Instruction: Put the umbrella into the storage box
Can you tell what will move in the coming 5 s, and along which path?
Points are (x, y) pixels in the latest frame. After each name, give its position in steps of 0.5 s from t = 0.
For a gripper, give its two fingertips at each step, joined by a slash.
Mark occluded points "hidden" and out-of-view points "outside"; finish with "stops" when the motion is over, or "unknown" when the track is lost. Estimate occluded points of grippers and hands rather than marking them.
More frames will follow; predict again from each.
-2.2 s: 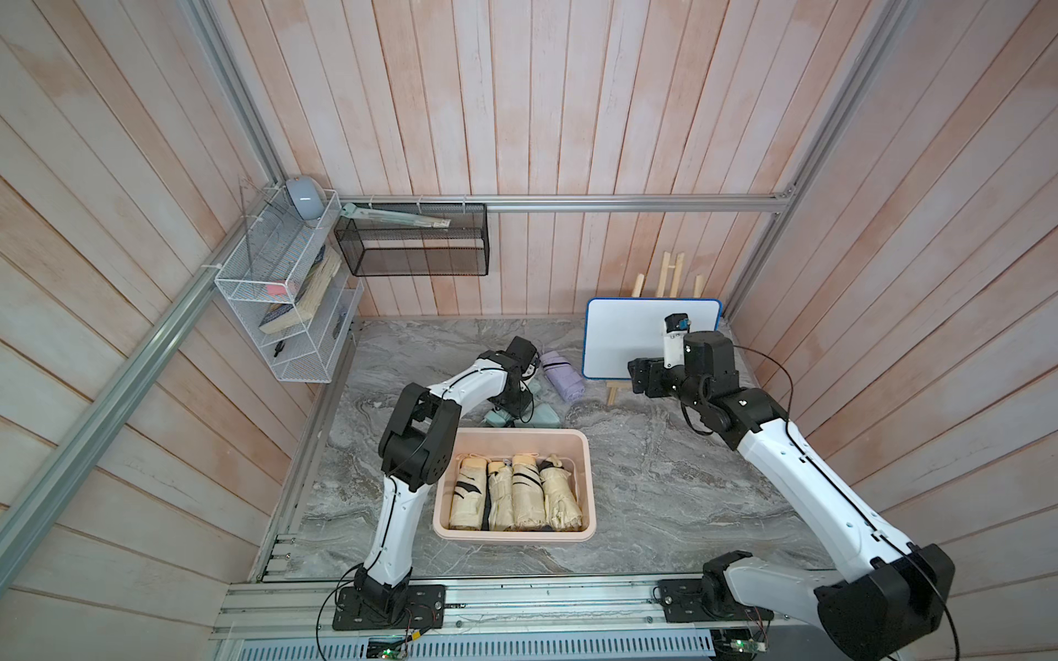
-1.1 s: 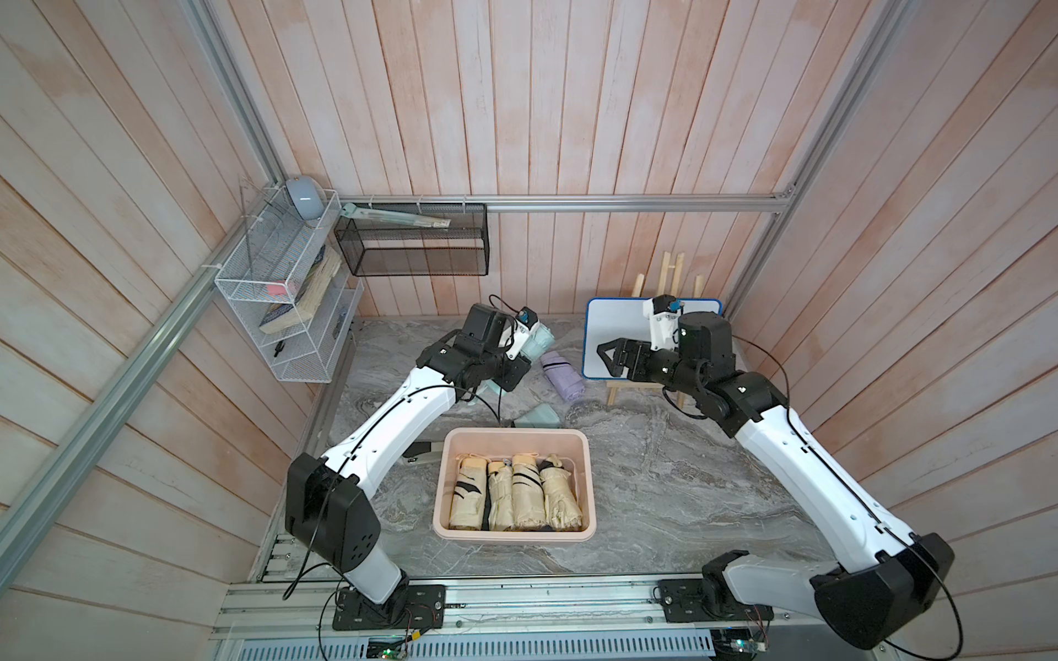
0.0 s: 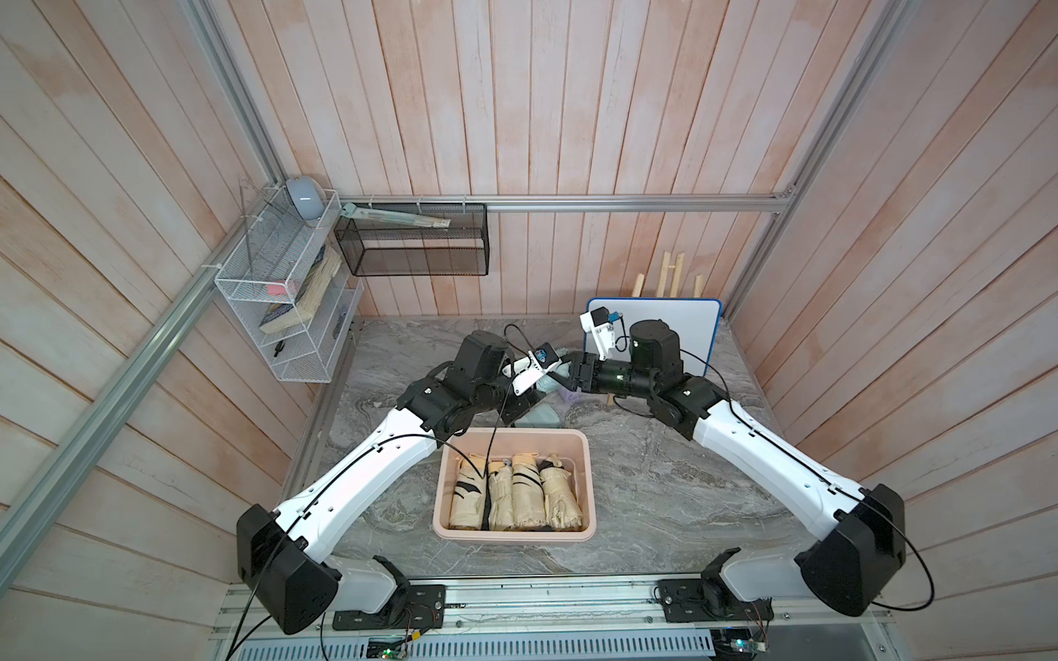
mint green folded umbrella: (547, 378) (548, 381) (536, 378) (520, 370) (517, 369) (522, 374) (522, 382) (505, 416) (500, 460) (499, 488) (496, 492)
robot's left gripper: (531, 376)/(543, 395) (518, 356)/(547, 394) (460, 341)/(509, 348) (476, 397)/(488, 362) (501, 389)/(489, 345) (512, 378)/(501, 349) (511, 377)/(504, 356) (478, 400)/(486, 381) (487, 443)/(508, 435) (488, 465)/(509, 464) (486, 474)/(514, 476)
robot's right gripper: (542, 368)/(555, 369) (547, 374)/(553, 375) (548, 370)/(555, 370) (525, 371)/(533, 364) (523, 372)/(532, 362) (524, 382)/(533, 371) (521, 391)/(543, 364) (558, 402)/(587, 374) (569, 406)/(599, 387) (570, 411)/(600, 393) (567, 411)/(596, 396)

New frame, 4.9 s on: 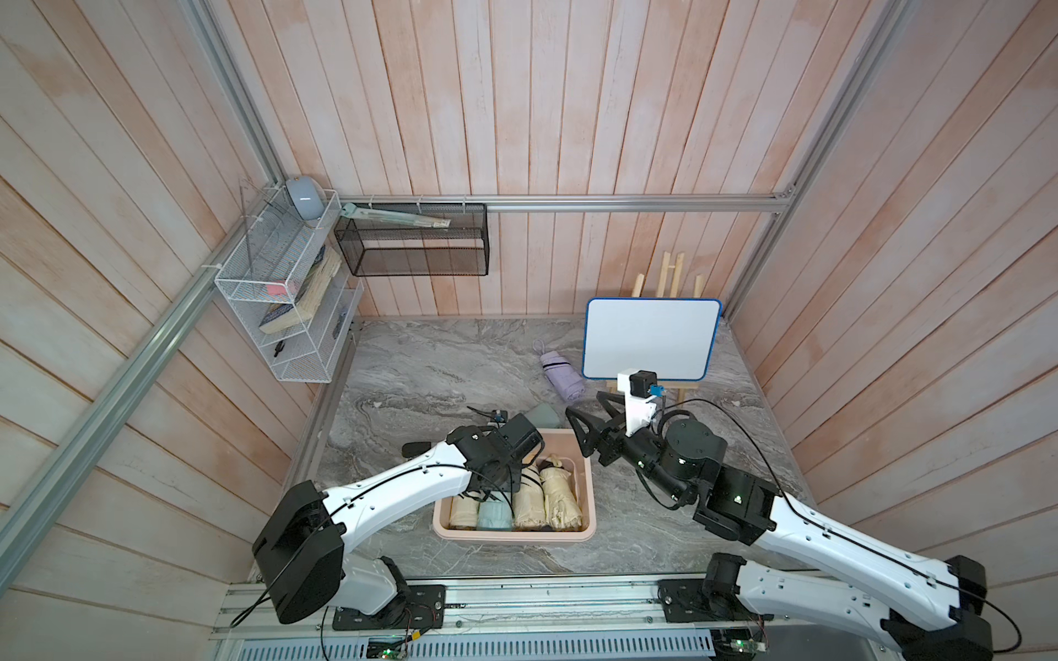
robot's left gripper: (487, 475)/(511, 477) (481, 463)/(514, 463) (454, 428)/(487, 416) (428, 425)/(456, 405) (423, 414)/(449, 393) stops
robot's right gripper: (568, 411)/(597, 395) (561, 407)/(591, 392) (543, 375)/(576, 362) (521, 371)/(551, 355) (522, 372)/(547, 353) (539, 376)/(557, 360) (543, 374)/(558, 360) (537, 384)/(549, 374) (522, 377)/(550, 359) (530, 388)/(558, 370) (535, 389)/(554, 377)

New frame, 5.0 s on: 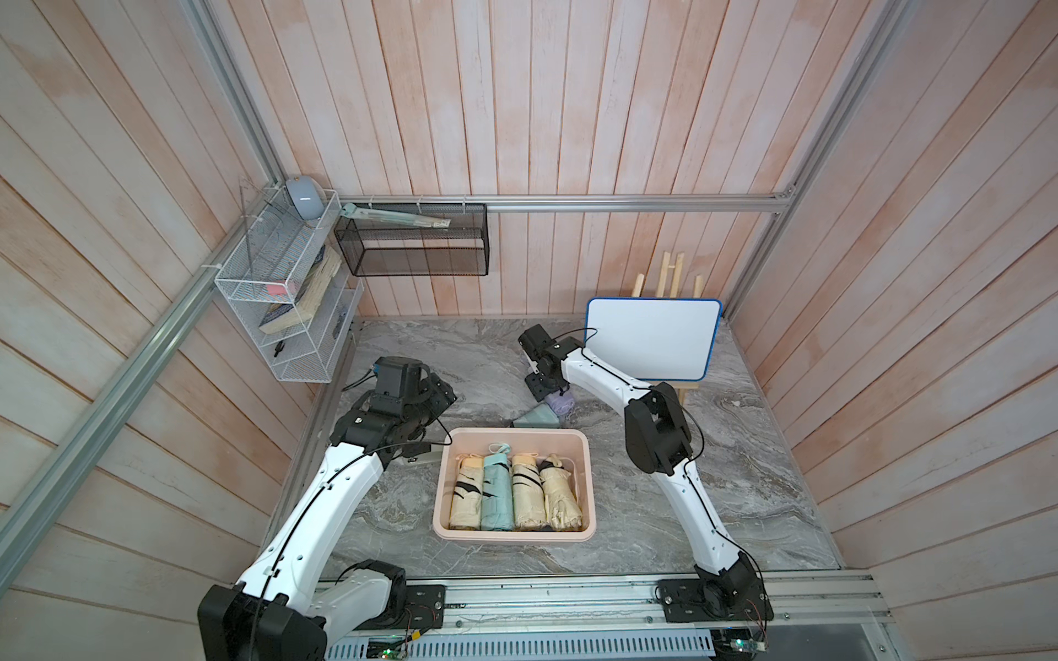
lavender folded umbrella: (552, 393) (546, 393) (535, 392) (533, 434) (553, 472) (567, 487) (573, 485) (579, 483) stops
pink storage box: (514, 484) (514, 484) (514, 484) (516, 484) (522, 484) (529, 482) stops
robot's left gripper: (426, 411)/(450, 388) (418, 425)/(442, 402) (419, 452)/(448, 430) (428, 474)/(450, 460) (446, 484)/(454, 478) (464, 488)/(471, 484) (465, 486)/(472, 481) (446, 481)/(473, 463) (389, 430)/(430, 410) (378, 421)/(422, 411) (390, 410)/(431, 408)
robot's right gripper: (535, 389)/(554, 377) (536, 382)/(551, 373) (517, 372)/(533, 364) (499, 428)/(517, 421) (532, 479)/(549, 475) (553, 475)/(571, 472) (564, 475)/(586, 470) (541, 471)/(584, 457) (619, 419)/(664, 420) (681, 427)/(725, 438) (670, 409)/(711, 414)

